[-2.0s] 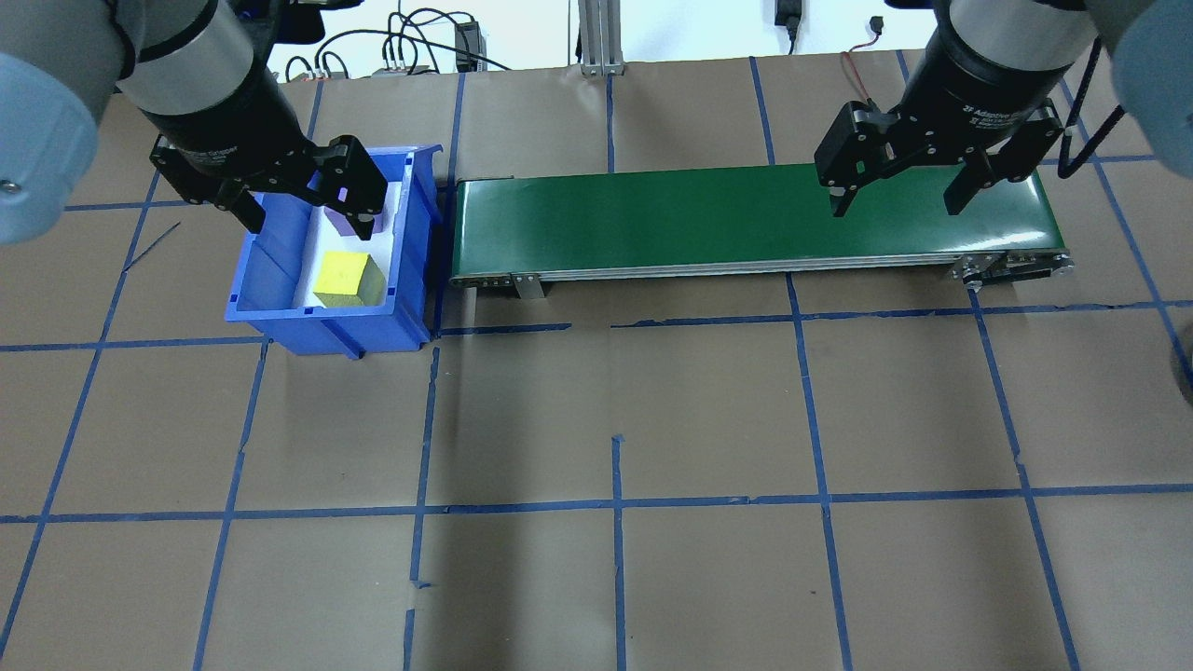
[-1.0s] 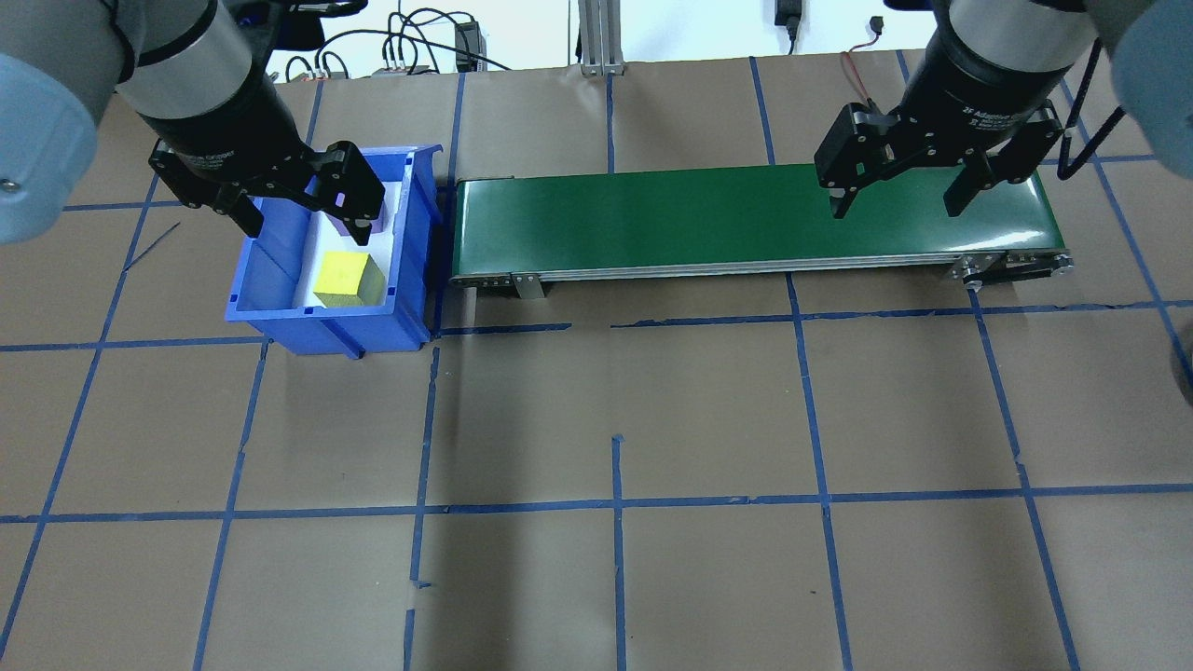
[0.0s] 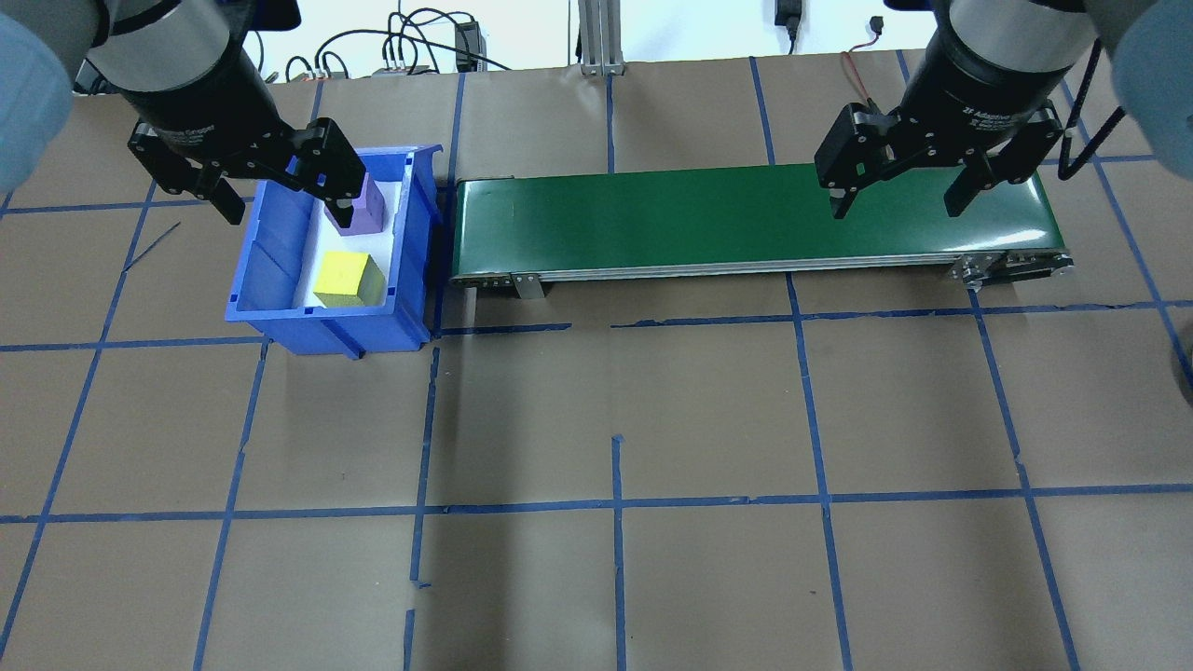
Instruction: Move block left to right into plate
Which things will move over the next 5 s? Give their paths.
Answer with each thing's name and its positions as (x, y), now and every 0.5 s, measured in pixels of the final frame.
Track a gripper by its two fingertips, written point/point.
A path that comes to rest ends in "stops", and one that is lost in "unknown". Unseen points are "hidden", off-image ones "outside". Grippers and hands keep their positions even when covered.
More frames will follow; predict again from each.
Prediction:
purple block: (354, 203) (354, 203) (354, 203) (354, 203) (353, 197) (349, 180) (334, 150) (445, 199) (481, 212) (512, 213) (536, 209)
robot's left gripper: (243, 215)/(345, 218) (281, 155)/(367, 154) (285, 144)/(357, 141) (318, 171)/(381, 168) (349, 208)/(386, 206) (345, 189)/(378, 187) (322, 147)/(362, 145) (431, 193)/(471, 195) (460, 210)/(522, 211) (458, 195)/(526, 193) (403, 172)/(486, 168)

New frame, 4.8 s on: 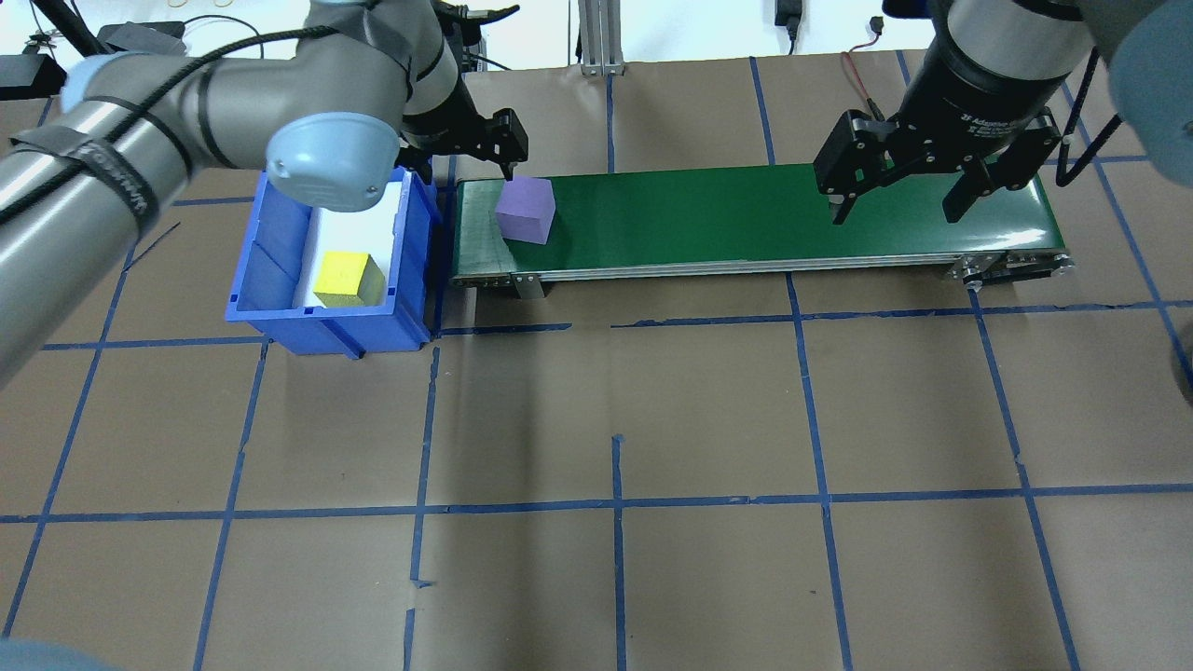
purple block: (526, 211) (551, 208) (578, 206) (604, 205) (630, 204) (656, 202) (684, 201) (708, 200) (732, 199) (758, 198) (786, 196)
yellow block: (349, 280) (349, 280) (349, 280) (349, 280) (349, 280) (345, 274) (324, 225) (401, 193) (498, 183) (516, 207) (542, 204)
robot's left gripper: (433, 176)/(508, 172) (355, 202)/(442, 201) (318, 225)/(407, 227) (265, 242)/(349, 240) (297, 256)/(364, 253) (334, 281)/(379, 280) (305, 226)/(352, 225) (367, 153)/(419, 152) (475, 178)/(532, 179) (478, 190)/(545, 191) (431, 156)/(512, 157)

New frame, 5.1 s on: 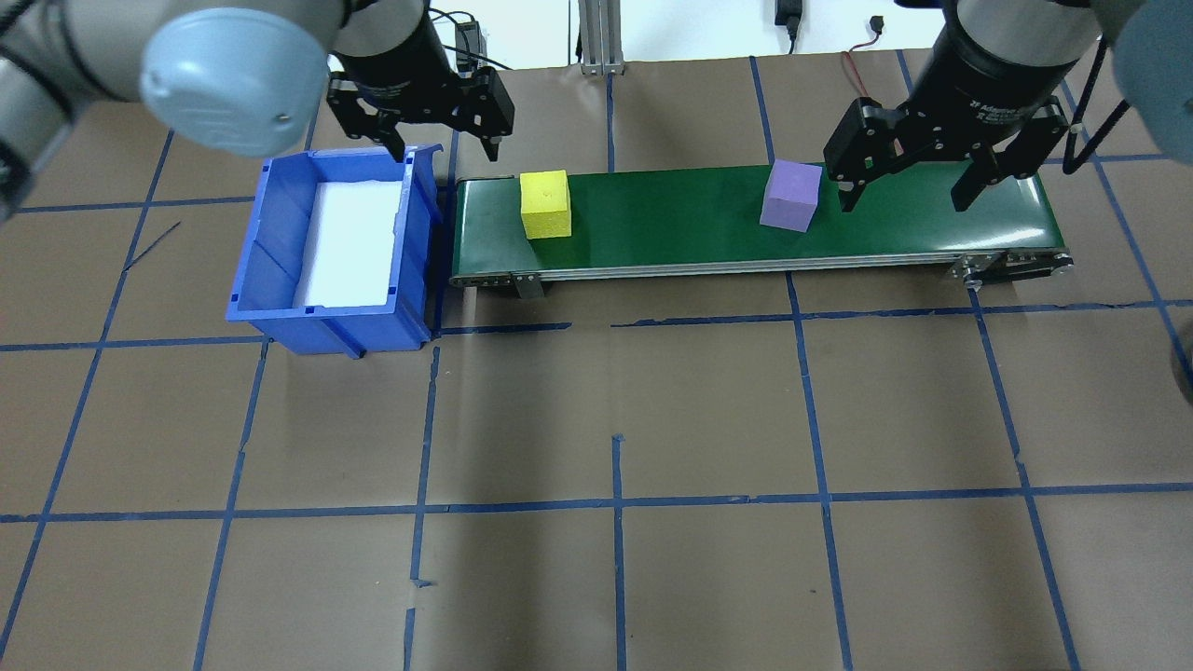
purple block: (790, 196) (815, 194) (841, 194) (866, 192) (890, 191) (918, 190) (955, 187) (1088, 188) hidden hidden hidden
yellow block: (546, 203) (569, 203) (595, 203) (620, 201) (643, 200) (667, 199) (694, 198) (720, 196) (744, 196) (768, 195) (793, 194)
robot's left gripper: (415, 156)/(500, 155) (346, 224)/(442, 221) (315, 238)/(415, 237) (317, 235)/(417, 234) (319, 233)/(419, 231) (319, 231)/(418, 229) (321, 233)/(420, 230) (315, 230)/(415, 228) (311, 216)/(411, 213) stops
robot's right gripper: (848, 204)/(952, 204) (938, 122)/(1033, 135) (969, 102)/(1046, 119) (917, 112)/(978, 136) (896, 133)/(954, 158) (905, 172)/(937, 183) (933, 186)/(951, 190) (1052, 177)/(1075, 174) outside outside outside

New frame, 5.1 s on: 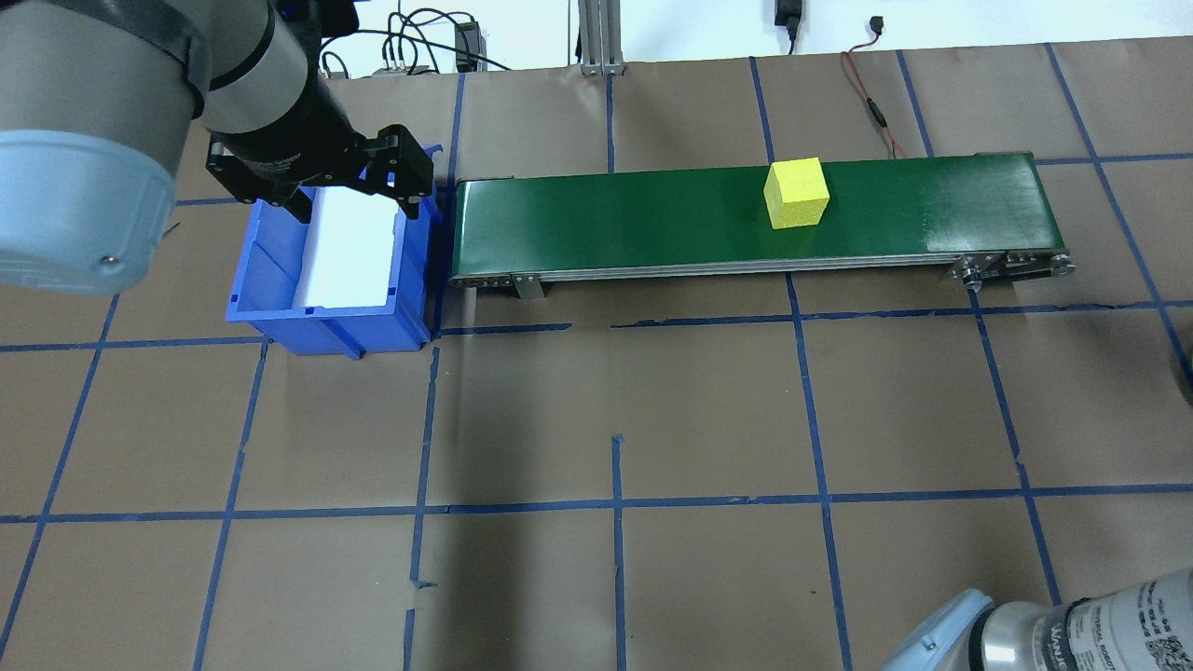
yellow block: (796, 194) (824, 192) (847, 190) (873, 190) (898, 188) (923, 188) (946, 187) (988, 185) (1116, 238) hidden hidden
robot's right gripper: outside outside (1115, 146)/(1188, 131) (980, 127)/(1047, 135) (918, 145)/(978, 160) (916, 161)/(973, 173) (928, 187)/(958, 192) (969, 190)/(997, 191) (1134, 259)/(1166, 260) outside outside

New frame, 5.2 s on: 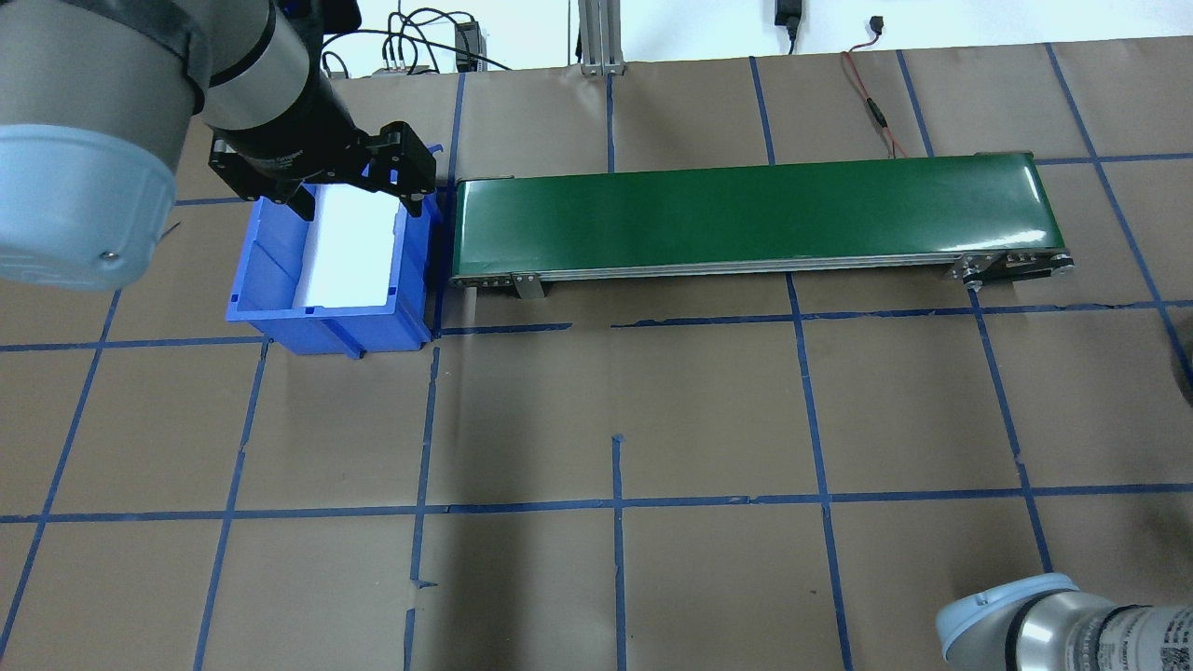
robot's right gripper: outside outside outside outside outside (1079, 255)/outside (883, 190)/(999, 198) (820, 147)/(935, 151) (808, 149)/(921, 154) (807, 133)/(920, 139) (804, 131)/(916, 136)

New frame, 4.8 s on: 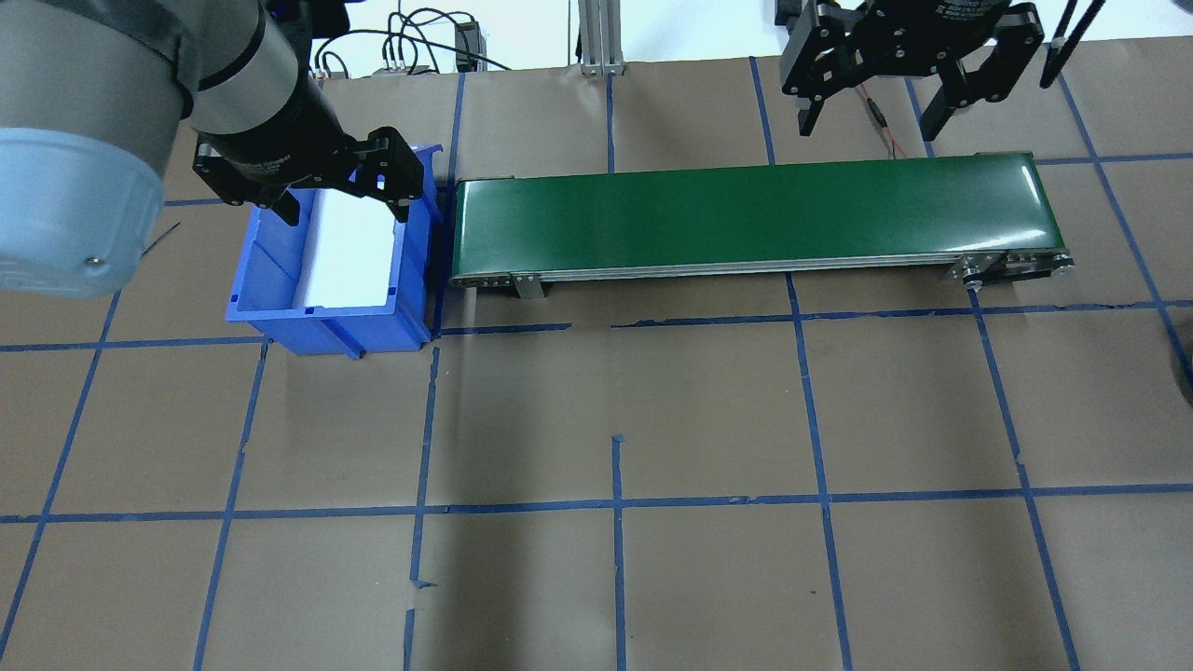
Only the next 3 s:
robot's right gripper: (808, 126)/(921, 131) (802, 136)/(914, 141) (802, 139)/(915, 144) (805, 150)/(918, 154) (853, 146)/(969, 146) (841, 152)/(954, 154) (836, 153)/(947, 152)

